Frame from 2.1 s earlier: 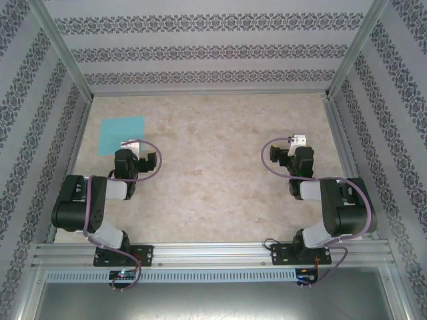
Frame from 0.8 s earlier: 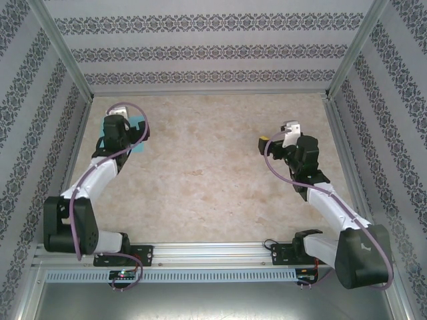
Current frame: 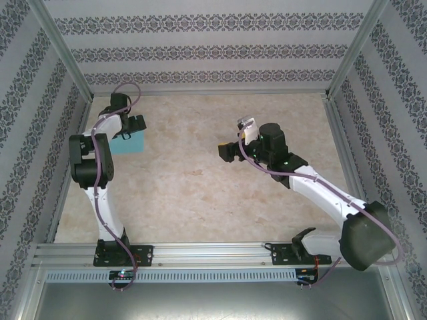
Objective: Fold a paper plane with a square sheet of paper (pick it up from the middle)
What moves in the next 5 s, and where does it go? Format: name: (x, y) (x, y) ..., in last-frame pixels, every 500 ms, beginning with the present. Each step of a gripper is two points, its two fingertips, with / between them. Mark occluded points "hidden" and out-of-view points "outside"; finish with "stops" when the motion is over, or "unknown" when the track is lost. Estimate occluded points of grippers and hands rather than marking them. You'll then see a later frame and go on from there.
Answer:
light blue square paper: (122, 135) (122, 135) (125, 136) (132, 140) (142, 147) (155, 156) (182, 160) (209, 165) (213, 168) stops
robot's left gripper: (119, 133)/(139, 126) (112, 138)/(132, 131) (116, 141)/(136, 135) (126, 145)/(146, 140) (134, 152)/(154, 145) (148, 163)/(169, 157) (175, 168)/(197, 165) (203, 172)/(225, 173) (203, 176)/(225, 177) (178, 169)/(201, 170) (165, 180)/(185, 177)
robot's right gripper: (219, 145)/(238, 135) (216, 145)/(234, 136) (218, 145)/(237, 137) (219, 144)/(239, 136) (224, 148)/(244, 140) (227, 155)/(246, 147) (242, 161)/(261, 155) (246, 170)/(265, 165) (243, 174)/(263, 171) (229, 169)/(251, 167) (211, 162)/(235, 162)

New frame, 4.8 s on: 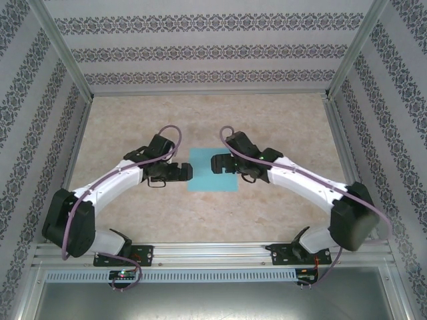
robot's right gripper: (217, 164)/(240, 162) (205, 165)/(228, 166) (203, 167)/(223, 167) (204, 169)/(222, 169) (205, 168)/(221, 168) (204, 167)/(221, 167) (204, 159)/(222, 159) (203, 160)/(221, 160) (203, 159)/(218, 159) (205, 159)/(216, 159) (203, 156)/(208, 156)

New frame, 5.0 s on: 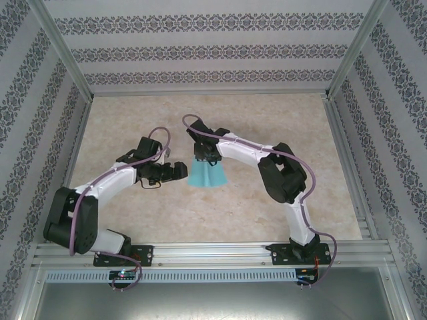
light blue square paper: (207, 165) (185, 157) (194, 166) (202, 176) (205, 179) (207, 180) stops
robot's left gripper: (166, 179)/(185, 174) (155, 165)/(174, 159) (170, 170)/(184, 162) (190, 178)/(198, 174) (197, 182)/(202, 180) (200, 184)/(204, 182) (200, 183)/(204, 182) (200, 183)/(205, 182) (200, 182)/(206, 180) (188, 173)/(197, 171) (177, 172)/(187, 169)
robot's right gripper: (203, 156)/(208, 156) (187, 150)/(190, 150) (196, 163)/(199, 164) (205, 167)/(209, 169) (208, 171)/(212, 172) (210, 173)/(216, 175) (214, 165)/(224, 166) (212, 169)/(221, 169) stops

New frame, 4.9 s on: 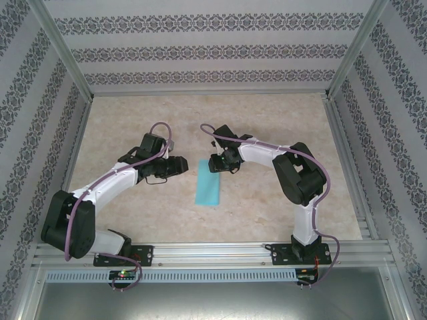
robot's left gripper: (178, 170)/(187, 168) (177, 175)/(187, 172) (178, 177)/(187, 174) (178, 179)/(188, 176) (179, 180)/(188, 177) stops

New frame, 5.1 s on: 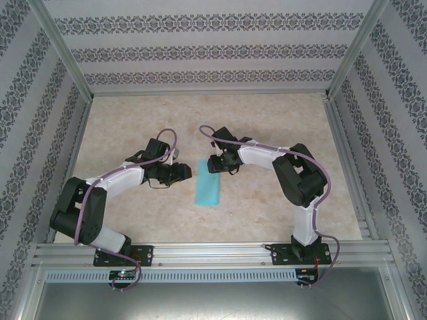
robot's left gripper: (182, 179)/(191, 176) (184, 181)/(193, 177) (187, 182)/(196, 179) (189, 182)/(197, 179) (193, 182)/(200, 179) (197, 182)/(204, 180) (200, 184)/(205, 182) stops
robot's right gripper: (213, 169)/(221, 168) (213, 169)/(221, 168) (214, 169)/(221, 168) (214, 169)/(221, 168) (214, 169)/(221, 168) (214, 169)/(221, 168) (214, 170)/(221, 168) (214, 170)/(221, 168) (220, 167)/(230, 166) (215, 172)/(218, 173) (214, 180)/(216, 180)

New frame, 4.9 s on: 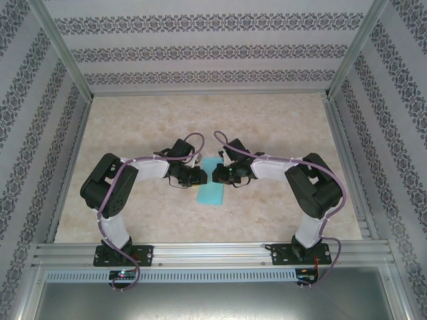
robot's right gripper: (214, 180)/(216, 180) (218, 180)/(219, 181) (219, 177)/(221, 177) (220, 173)/(220, 173) (228, 169)/(228, 169) (222, 167)/(222, 167) (222, 165)/(222, 165) (228, 161)/(228, 161) (231, 158)/(231, 158) (221, 162)/(221, 162) (227, 159)/(227, 159)

